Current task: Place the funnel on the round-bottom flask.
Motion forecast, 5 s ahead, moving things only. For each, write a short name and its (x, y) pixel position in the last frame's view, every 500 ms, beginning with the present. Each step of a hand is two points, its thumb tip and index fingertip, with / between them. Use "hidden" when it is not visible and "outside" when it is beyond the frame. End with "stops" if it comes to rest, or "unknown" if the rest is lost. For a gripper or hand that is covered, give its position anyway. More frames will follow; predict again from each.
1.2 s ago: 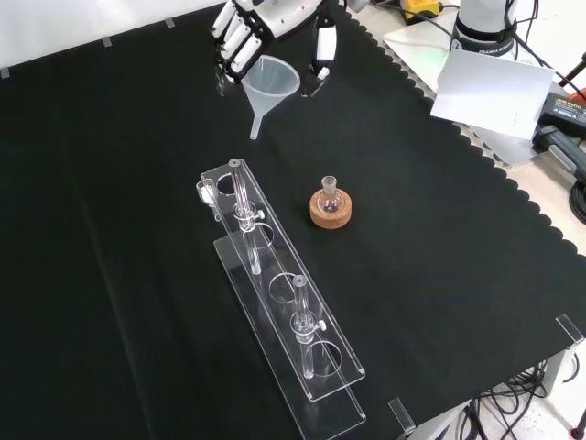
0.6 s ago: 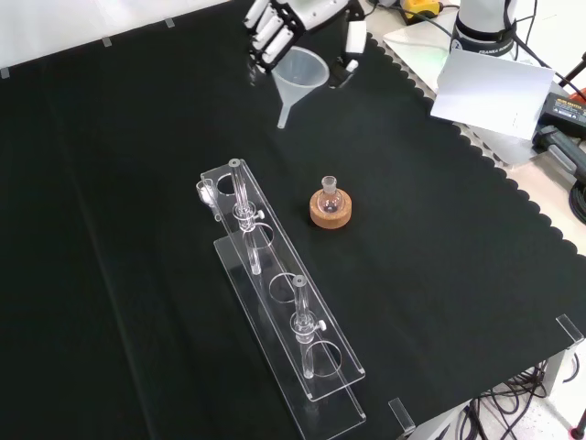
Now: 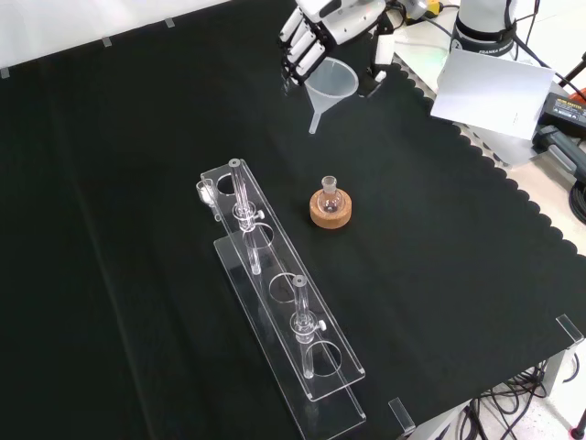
translucent plastic funnel: (329, 89) (336, 110) (340, 124) (342, 134) (341, 139) (337, 148) (335, 154) stops
white five-fingered robot hand: (362, 93)/(296, 85) (368, 113)/(305, 108) (371, 127)/(309, 125) (373, 136)/(311, 134) (372, 141)/(311, 141) (368, 150)/(308, 152) (364, 155)/(306, 159) stops

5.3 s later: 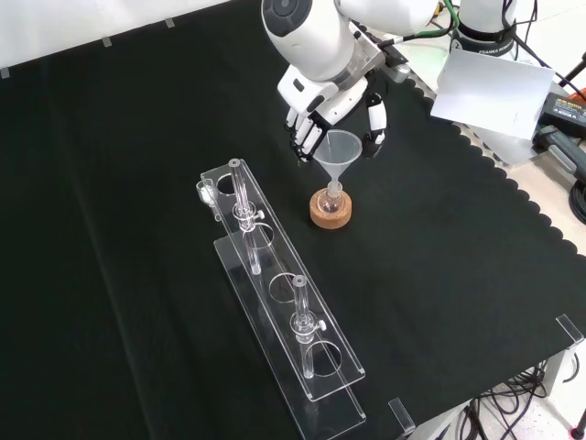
white five-fingered robot hand: (366, 155)/(308, 160) (365, 155)/(308, 160) (362, 153)/(305, 159) (360, 153)/(303, 159) (361, 155)/(305, 161) (362, 157)/(306, 163) (362, 159)/(307, 167) (362, 162)/(307, 170) (362, 165)/(308, 173) (365, 167)/(308, 175) (375, 165)/(307, 170)

